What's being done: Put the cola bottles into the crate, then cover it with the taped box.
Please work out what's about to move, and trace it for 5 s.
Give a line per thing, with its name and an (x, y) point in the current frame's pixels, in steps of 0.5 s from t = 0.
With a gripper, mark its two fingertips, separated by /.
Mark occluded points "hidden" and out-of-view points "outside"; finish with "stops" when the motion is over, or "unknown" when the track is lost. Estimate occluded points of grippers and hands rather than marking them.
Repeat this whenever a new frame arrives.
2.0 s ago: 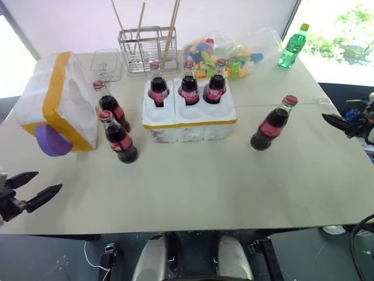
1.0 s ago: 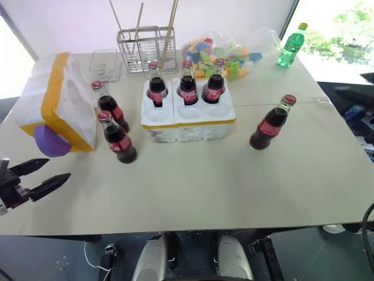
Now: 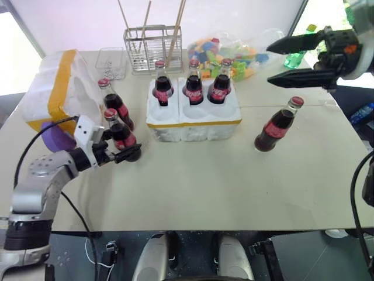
glass cola bottle: (124, 138) (126, 145) (176, 80) (202, 79) (205, 96) (202, 102) stops
glass cola bottle: (117, 107) (117, 107) (122, 106) (120, 104) (120, 104) (120, 104) (120, 104) (123, 104) (123, 104) (125, 97) (133, 59)
left gripper: (123, 131)/(142, 145) (129, 137)/(145, 149) (182, 81)/(199, 94) (206, 79)/(219, 90) (206, 98)/(218, 111) (199, 94)/(217, 111) (137, 98)/(161, 108) (99, 103)/(127, 108) (111, 104)/(135, 110) (124, 94)/(143, 100) (137, 59)/(156, 67)
right gripper: (266, 80)/(266, 50) (264, 81)/(264, 51) (259, 91)/(260, 60) (254, 95)/(256, 64) (250, 94)/(254, 65) (243, 99)/(247, 71) (242, 100)/(246, 72) (240, 99)/(244, 71) (239, 97)/(243, 69) stops

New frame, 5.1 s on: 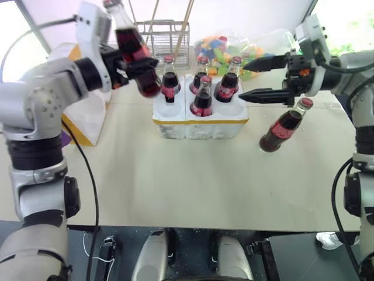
glass cola bottle: (135, 51) (167, 88) (170, 100) (168, 102) (168, 102) (168, 102) (168, 102) (167, 102) (165, 102) (167, 102) (164, 102)
glass cola bottle: (282, 128) (282, 128) (282, 128) (282, 128) (282, 128) (282, 128) (282, 128) (287, 104) (284, 61) (236, 90) (229, 101)
left gripper: (140, 52)/(159, 61) (169, 90)/(184, 100) (170, 96)/(186, 108) (160, 88)/(174, 108) (176, 104)/(182, 131) (190, 112)/(194, 140) (190, 112)/(195, 140) (187, 109)/(194, 137) (180, 107)/(189, 134) (176, 106)/(186, 132) (159, 103)/(172, 126)
right gripper: (238, 96)/(241, 68) (237, 101)/(242, 73) (237, 100)/(242, 72) (260, 108)/(267, 78) (284, 137)/(298, 115) (279, 140)/(303, 134) (271, 134)/(296, 129) (263, 104)/(286, 100) (256, 65)/(276, 61) (213, 98)/(234, 89) (210, 98)/(231, 86)

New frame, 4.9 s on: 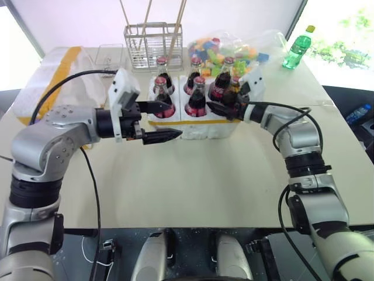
glass cola bottle: (230, 101) (225, 101) (222, 101) (221, 101) (221, 101) (221, 101) (223, 101) (226, 101) (230, 102) stops
white foam box with yellow tape and purple handles: (60, 98) (59, 98) (57, 99) (56, 99) (57, 98) (59, 90) (71, 53) (121, 20) (196, 47) (201, 55) (202, 72)
left gripper: (172, 107)/(183, 132) (87, 103)/(113, 122) (27, 121)/(58, 134) (49, 132)/(61, 138) (55, 134)/(59, 138) (51, 128)/(56, 132) (58, 88)/(63, 92) (92, 41)/(95, 46) (132, 50)/(134, 55) (138, 47)/(138, 52) (141, 61)/(142, 66)
right gripper: (206, 103)/(228, 94) (224, 89)/(238, 67) (231, 92)/(237, 58) (227, 94)/(232, 57) (226, 91)/(233, 54) (229, 93)/(236, 56) (236, 93)/(245, 60) (246, 95)/(259, 66) (256, 107)/(271, 82) (261, 110)/(276, 86) (261, 111)/(277, 88)

